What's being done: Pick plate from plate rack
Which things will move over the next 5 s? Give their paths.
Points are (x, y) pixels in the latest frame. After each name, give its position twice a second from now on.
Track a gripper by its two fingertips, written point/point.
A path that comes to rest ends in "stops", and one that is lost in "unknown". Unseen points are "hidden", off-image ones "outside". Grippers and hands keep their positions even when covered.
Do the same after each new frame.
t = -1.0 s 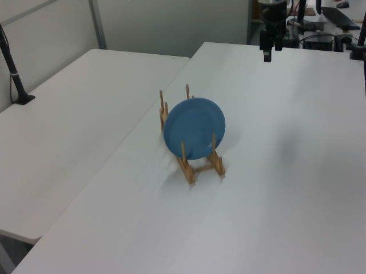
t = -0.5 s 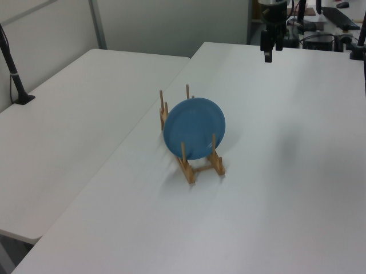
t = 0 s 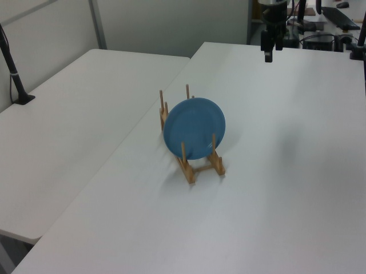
blue plate: (194, 128) (194, 128) (194, 128) (194, 128) (194, 128) (194, 128) (192, 122) (186, 90) (211, 90) (253, 101) (265, 115)
gripper: (279, 51)/(269, 62) (259, 56)/(252, 70) (220, 70)/(217, 88) (207, 83)/(206, 100) (201, 96)/(201, 106) (199, 97)/(199, 99) (197, 91)/(197, 94) (195, 57)/(195, 59) (219, 70)/(218, 71) (262, 85)/(261, 86) (271, 103)/(270, 103)

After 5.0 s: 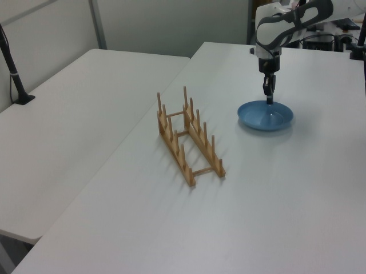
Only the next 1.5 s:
gripper: (271, 103)/(270, 103) (273, 91)/(269, 97) (274, 59)/(268, 71) (279, 50)/(271, 62)

